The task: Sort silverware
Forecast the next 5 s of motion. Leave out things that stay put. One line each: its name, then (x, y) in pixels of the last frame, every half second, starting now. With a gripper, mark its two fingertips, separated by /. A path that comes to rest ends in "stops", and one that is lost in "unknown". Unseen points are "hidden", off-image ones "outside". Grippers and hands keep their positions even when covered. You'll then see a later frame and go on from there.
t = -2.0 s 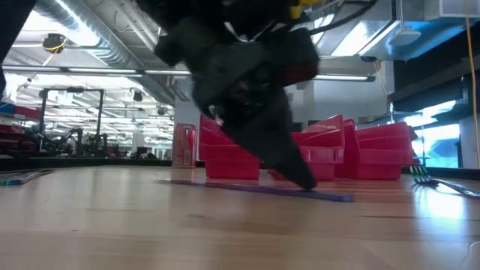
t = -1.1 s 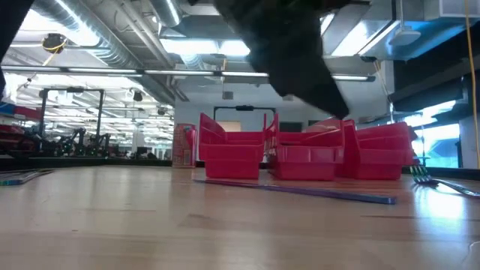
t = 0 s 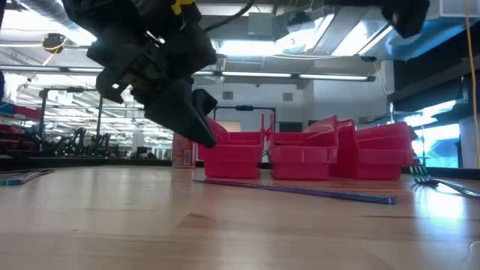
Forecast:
iridescent table knife: (295, 191) (295, 191) (295, 191) (295, 191) (295, 191) (297, 191) (303, 193) (304, 194) (298, 195) (291, 195) (291, 195)
robot's left gripper: (213, 148)/(213, 148) (197, 158)/(197, 158) (205, 164)/(205, 164) (218, 157)/(218, 157) (222, 168)/(222, 168) (231, 183)/(231, 183) (218, 193)/(218, 193) (208, 204)/(208, 204) (198, 211)/(198, 211) (193, 214)/(193, 214) (193, 214)/(193, 214)
robot's right gripper: outside (292, 6)/(305, 60) (289, 12)/(301, 59) (295, 8)/(303, 60) (299, 9)/(303, 60) (298, 7)/(303, 59) (312, 13)/(316, 64) (381, 20)/(372, 82) (388, 133)/(382, 162) (370, 173)/(360, 178) (318, 161)/(310, 161)

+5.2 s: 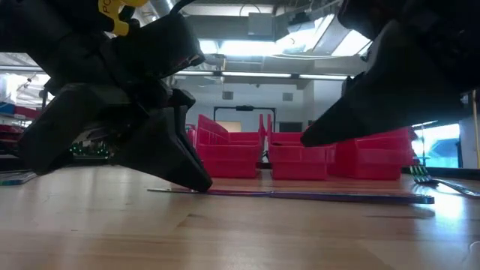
robot's right gripper: (300, 140)/(299, 144) (302, 128)/(306, 145) (326, 181)/(317, 177) (323, 207)/(313, 197) (354, 222)/(341, 211) (366, 225)/(354, 215) (377, 227)/(364, 215) (380, 235)/(367, 221) (380, 234)/(366, 220) (378, 232)/(368, 222) (377, 231)/(370, 224)

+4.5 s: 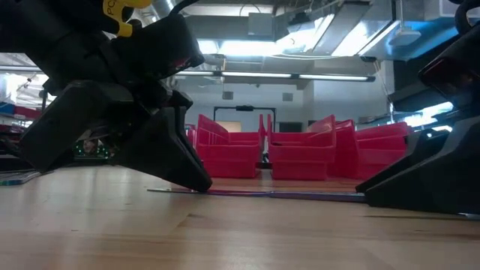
iridescent table knife: (291, 195) (291, 195) (291, 195) (291, 195) (291, 195) (291, 195) (291, 195) (292, 195) (290, 179) (287, 152) (285, 100)
robot's left gripper: (196, 211)/(196, 211) (196, 211)/(196, 211) (197, 211)/(197, 211) (197, 211)/(197, 211) (197, 211)/(197, 211) (198, 210)/(198, 210) (209, 189)/(208, 190) (215, 106)/(216, 106) (192, 85)/(192, 85) (178, 84)/(178, 84) (146, 102)/(146, 102)
robot's right gripper: (378, 232)/(368, 222) (377, 231)/(370, 224) (374, 228)/(370, 224) (373, 228)/(370, 224) (373, 227)/(370, 223) (373, 227)/(370, 223) (373, 227)/(369, 223) (372, 224)/(368, 221) (360, 207)/(358, 205) (354, 170)/(352, 171) (348, 94)/(346, 99)

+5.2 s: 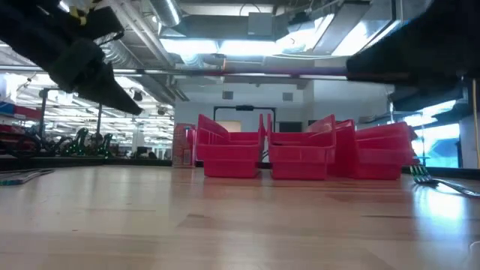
iridescent table knife: (284, 73) (296, 41) (316, 43) (326, 66) (341, 92) (356, 126) (351, 128) (342, 124) (334, 126) (330, 135) (329, 141)
red plastic bin: (363, 151) (363, 151) (363, 151) (363, 151) (363, 151) (363, 151) (351, 151) (345, 151) stops
robot's left gripper: (141, 112)/(141, 112) (137, 117)/(137, 117) (136, 119)/(136, 119) (134, 120)/(134, 120) (133, 122)/(133, 122) (133, 121)/(133, 121) (134, 120)/(134, 120) (134, 120)/(134, 120) (128, 126)/(128, 126) (135, 116)/(135, 116) (127, 129)/(127, 129)
robot's right gripper: (347, 71)/(346, 77) (347, 34)/(347, 40) (351, 29)/(353, 33) (349, 59)/(352, 61) (360, 84)/(364, 85) (378, 116)/(383, 117) (374, 125)/(379, 127) (356, 117)/(361, 119) (348, 109)/(353, 110) (334, 118)/(340, 119) (327, 130)/(333, 131)

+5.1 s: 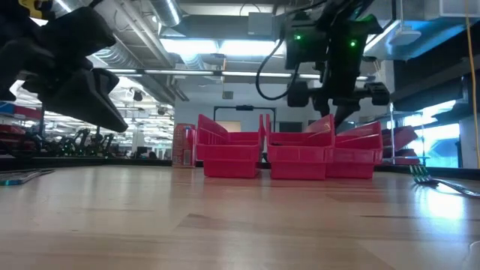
robot's right gripper: (327, 126)/(333, 126) (330, 130)/(336, 131) (331, 134)/(339, 134) (320, 95)/(329, 95) (290, 75)/(291, 75) (291, 81)/(291, 81) (291, 129)/(291, 129) (274, 135)/(274, 135) (275, 139)/(275, 139) (279, 151)/(279, 151) (286, 152)/(286, 152)

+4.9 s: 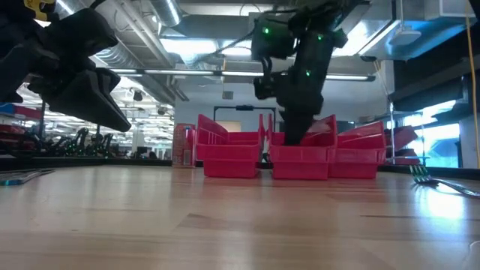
iridescent table knife: (24, 178) (24, 178) (24, 178) (24, 178) (24, 178) (24, 178) (29, 178) (32, 179) (50, 180) (85, 184) (154, 196)
robot's left gripper: (128, 129)/(128, 129) (128, 128)/(128, 128) (118, 114)/(118, 114) (37, 94)/(37, 94) (35, 149)/(35, 149) (38, 159)/(38, 159) (25, 178)/(25, 178) (31, 181)/(31, 181) (43, 187)/(43, 187) (79, 193)/(79, 193) (135, 216)/(135, 216)
robot's right gripper: (285, 154)/(285, 154) (291, 109)/(291, 109) (265, 18)/(265, 18) outside outside outside outside outside outside outside outside

